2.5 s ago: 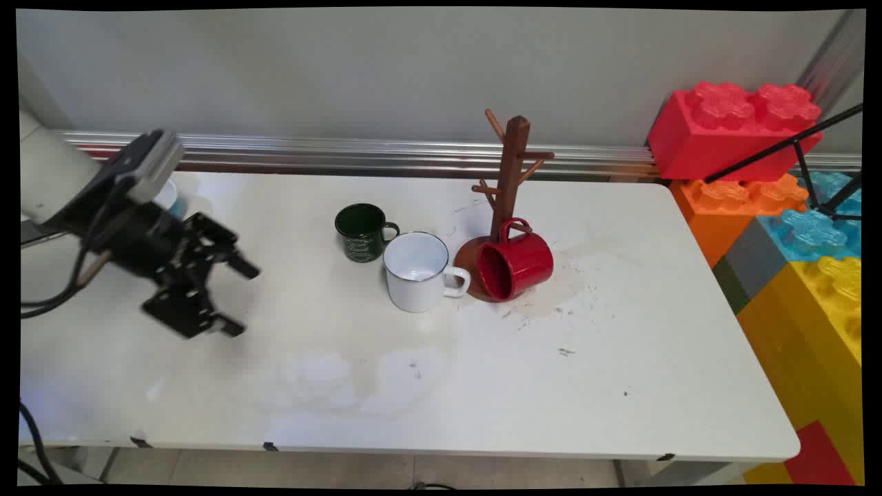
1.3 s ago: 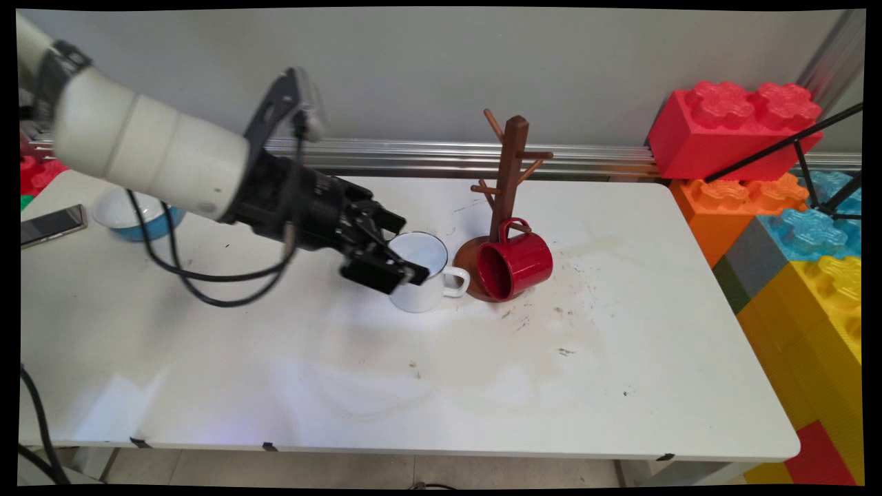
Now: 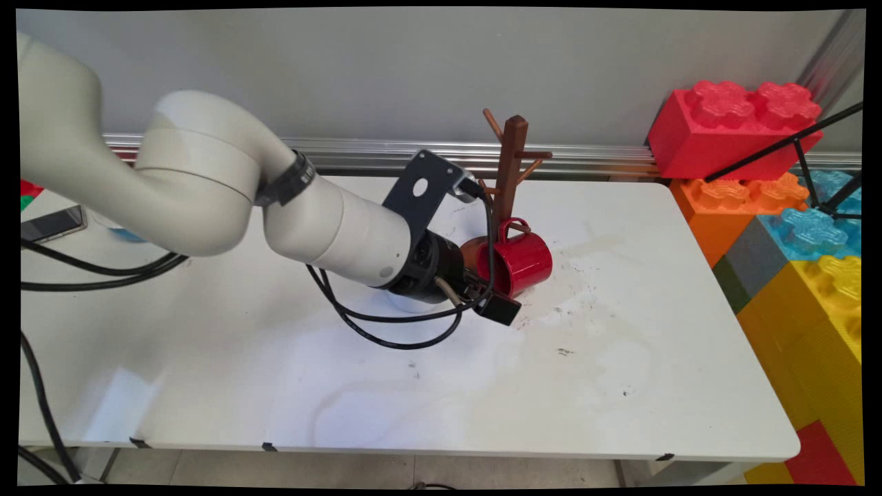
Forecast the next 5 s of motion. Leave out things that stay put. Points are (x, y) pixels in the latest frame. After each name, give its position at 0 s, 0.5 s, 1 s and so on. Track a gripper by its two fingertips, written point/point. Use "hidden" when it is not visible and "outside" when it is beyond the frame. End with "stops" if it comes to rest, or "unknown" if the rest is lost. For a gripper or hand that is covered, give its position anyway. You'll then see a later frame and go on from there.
robot gripper: (520, 304)/(492, 254) (529, 303)/(500, 254) (536, 301)/(504, 256) (544, 295)/(508, 255) (550, 291)/(510, 255) (555, 290)/(511, 256) (558, 289)/(513, 258) (556, 286)/(515, 260) (538, 276)/(526, 269) stops

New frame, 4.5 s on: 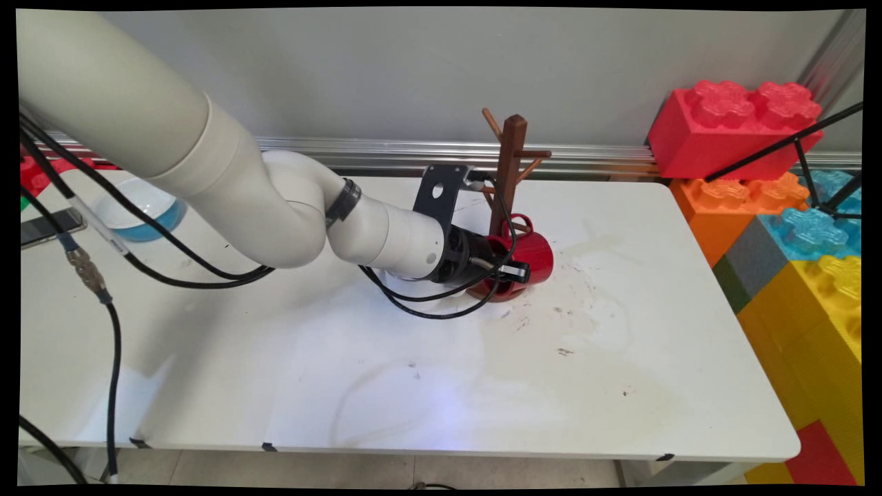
red mug: (518, 262) (521, 263) (529, 262) (540, 279) (547, 291) (535, 292) (516, 288) (488, 286) (423, 289) (365, 289) (353, 302)
robot gripper: (529, 271)/(524, 267) (535, 270)/(530, 266) (543, 269)/(537, 265) (554, 284)/(548, 280) (559, 296)/(554, 291) (546, 301)/(543, 294) (524, 301)/(523, 294) (490, 304)/(492, 296) (413, 312)/(418, 305) (355, 316)/(360, 309) (343, 329)/(349, 322)

